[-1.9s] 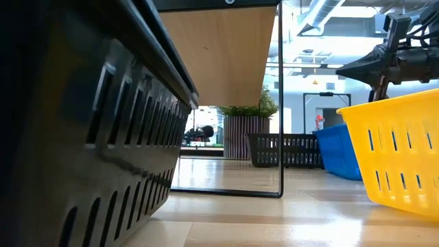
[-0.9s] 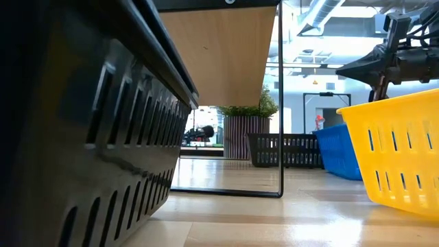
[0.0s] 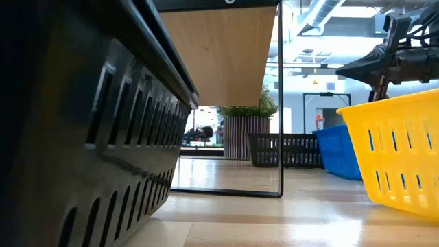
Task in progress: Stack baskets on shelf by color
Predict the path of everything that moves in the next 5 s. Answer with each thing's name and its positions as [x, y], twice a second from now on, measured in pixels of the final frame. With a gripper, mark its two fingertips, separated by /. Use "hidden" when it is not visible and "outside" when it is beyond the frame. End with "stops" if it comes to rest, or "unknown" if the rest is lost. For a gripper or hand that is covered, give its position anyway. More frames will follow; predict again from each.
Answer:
black slotted basket: [288, 150] [288, 150] [280, 150] [261, 150] [243, 149] [227, 149] [211, 149] [205, 149] stops
robot's left gripper: [220, 17]/[218, 14] outside outside outside outside outside outside outside [137, 14]/[145, 9] [124, 97]/[135, 91] [122, 115]/[133, 110]
robot's right gripper: [337, 74]/[337, 77] [337, 74]/[337, 76] [352, 102]/[352, 102] [355, 139]/[355, 139] [307, 106]/[307, 106] [320, 145]/[321, 145] [255, 141]/[255, 141] [266, 114]/[266, 114] [296, 85]/[296, 86] [305, 93]/[305, 94] [276, 107]/[276, 107]

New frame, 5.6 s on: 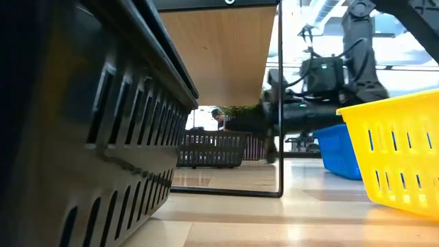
black slotted basket: [205, 149] [211, 141] [230, 126] [252, 122] [256, 121] [255, 121] [255, 121] [258, 122] [299, 132] [306, 151] [296, 151]
wooden shelf with black frame: [163, 86] [154, 85] [162, 78] [166, 78] [167, 78] [167, 78] [167, 78] [167, 78] [170, 89] stops
robot's right gripper: [232, 132]/[232, 132] [232, 139]/[232, 139] [260, 175]/[260, 175] [264, 158]/[264, 158] [278, 117]/[278, 117] [278, 120]/[278, 120] [267, 123]/[267, 123] [275, 167]/[275, 167] [315, 151]/[315, 151] [316, 118]/[316, 118] [352, 129]/[352, 129]

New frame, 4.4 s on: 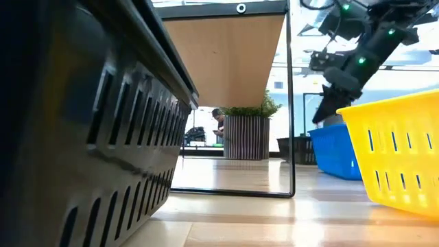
black slotted basket: [306, 151] [306, 151] [256, 150] [194, 149] [155, 148] [155, 148] [155, 148] [168, 148] [171, 148] [171, 148] hidden
robot's left gripper: [125, 116]/[136, 110] [125, 116]/[136, 110] [125, 116]/[136, 110] [127, 118]/[137, 111] [88, 117]/[97, 103] [74, 119]/[87, 108] [72, 135]/[87, 124] [79, 149]/[92, 141] [90, 127]/[101, 117] [84, 152]/[106, 136] [98, 149]/[99, 148]
robot's right gripper: [314, 120]/[314, 120] [348, 127]/[348, 127] [297, 136]/[297, 136] [305, 114]/[305, 114] [314, 118]/[314, 118] stops

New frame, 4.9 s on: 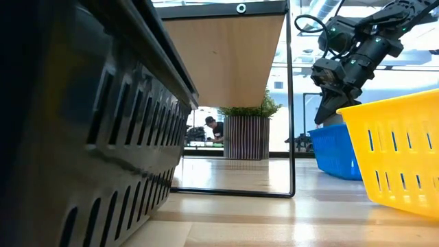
black slotted basket: hidden hidden hidden [152, 1] [157, 1] [170, 0] [176, 0] [179, 0] [180, 1] stops
robot's left gripper: [94, 150]/[99, 147] [84, 137]/[84, 137] [77, 112]/[77, 112] [106, 63]/[106, 63] [129, 12]/[129, 12] [122, 2]/[122, 2] [128, 9]/[128, 9] [134, 19]/[134, 19] [142, 27]/[142, 27] [144, 26]/[144, 26] [147, 34]/[154, 31]

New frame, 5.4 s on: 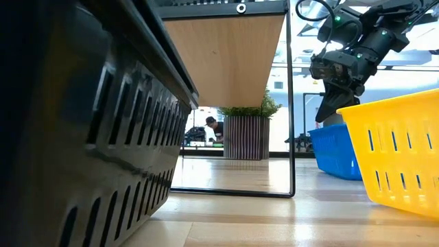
stack of black baskets: [89, 123] [89, 123] [89, 123] [89, 123] [89, 123] [89, 123] [89, 123] [95, 122] [101, 121] [106, 120] hidden
robot's left gripper: [143, 30]/[160, 21] [111, 12]/[128, 4] outside outside outside outside outside outside outside outside outside

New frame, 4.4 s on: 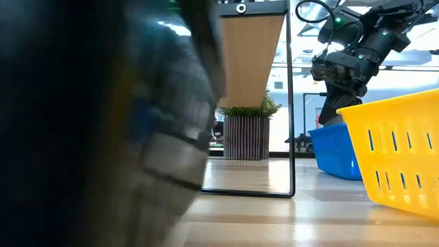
stack of black baskets: [106, 120] hidden hidden hidden hidden [5, 137] stops

